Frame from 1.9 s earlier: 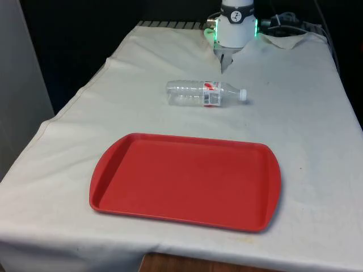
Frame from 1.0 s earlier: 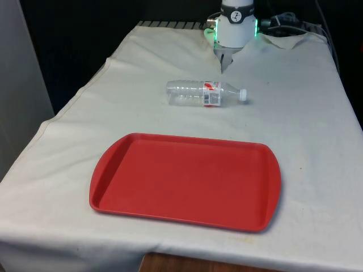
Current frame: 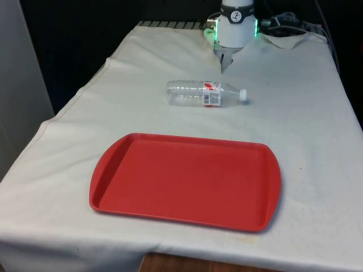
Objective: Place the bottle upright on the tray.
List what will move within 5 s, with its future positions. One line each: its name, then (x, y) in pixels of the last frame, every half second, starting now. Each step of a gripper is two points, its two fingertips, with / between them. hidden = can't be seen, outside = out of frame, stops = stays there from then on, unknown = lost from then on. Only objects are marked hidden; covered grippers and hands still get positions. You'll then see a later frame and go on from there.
black two-finger gripper: outside (167, 12)/(206, 13) (175, 14)/(214, 13) (183, 20)/(221, 19) (188, 28)/(224, 26) (192, 35)/(227, 33) (196, 42)/(230, 40) (194, 45)/(226, 43) (192, 45)/(223, 44) (191, 50)/(220, 49) (190, 54)/(216, 53)

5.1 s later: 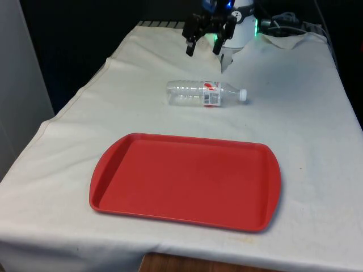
black two-finger gripper: (189, 55)/(216, 53) (189, 59)/(213, 56) (188, 62)/(210, 59) (189, 66)/(208, 62) (192, 71)/(208, 65) (195, 75)/(209, 68) (198, 79)/(209, 70) (200, 80)/(210, 71) (202, 81)/(210, 71) (204, 85)/(210, 74) (206, 89)/(210, 77)

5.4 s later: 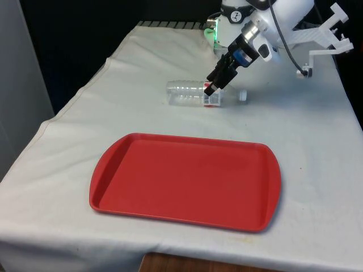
clear plastic water bottle: (203, 94) (203, 94) (203, 94) (203, 94) (203, 93) (202, 89) (201, 81) (198, 72) (194, 65) (191, 61) (189, 61)
black two-finger gripper: (208, 93)/(209, 79) (205, 97)/(206, 81) (207, 95)/(209, 79) (214, 99)/(215, 82) (211, 97)/(213, 86) (210, 92)/(212, 83) (208, 83)/(210, 76) (204, 75)/(207, 68) (201, 68)/(204, 62) (198, 63)/(201, 58) (197, 62)/(201, 58)

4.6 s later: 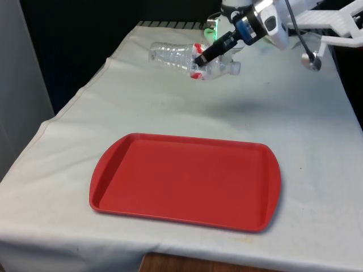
clear plastic water bottle: (190, 61) (190, 63) (192, 72) (193, 82) (192, 95) (189, 104) (186, 112) (182, 117) (179, 121) (179, 127) (179, 130)
black two-finger gripper: (197, 62)/(201, 57) (197, 64)/(201, 59) (198, 72)/(203, 67) (199, 82)/(205, 76) (198, 93)/(205, 87) (193, 101)/(203, 96) (189, 107)/(201, 104) (184, 112)/(197, 109) (179, 116)/(193, 114) (178, 121)/(194, 120) (178, 124)/(194, 124)

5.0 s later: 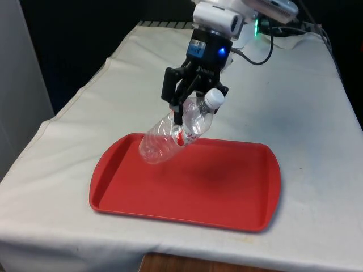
clear plastic water bottle: (179, 130) (181, 132) (183, 134) (183, 137) (182, 138) (179, 139) (174, 142) (169, 144) (167, 149) (165, 152) (164, 154)
black two-finger gripper: (178, 124)/(194, 124) (178, 126)/(195, 127) (178, 129)/(196, 130) (178, 131)/(196, 132) (175, 132)/(193, 134) (171, 133)/(190, 135) (166, 135)/(185, 138) (160, 138)/(179, 141) (157, 141)/(176, 145) (155, 144)/(175, 147) (154, 146)/(174, 149)

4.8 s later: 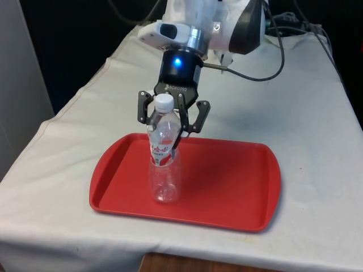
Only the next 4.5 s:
black two-finger gripper: (154, 145)/(174, 148) (154, 146)/(174, 150) (149, 142)/(179, 147) (144, 137)/(185, 145) (139, 131)/(189, 140) (135, 116)/(187, 126) (131, 102)/(184, 111) (126, 81)/(181, 89) (120, 56)/(178, 63) (114, 31)/(175, 38)

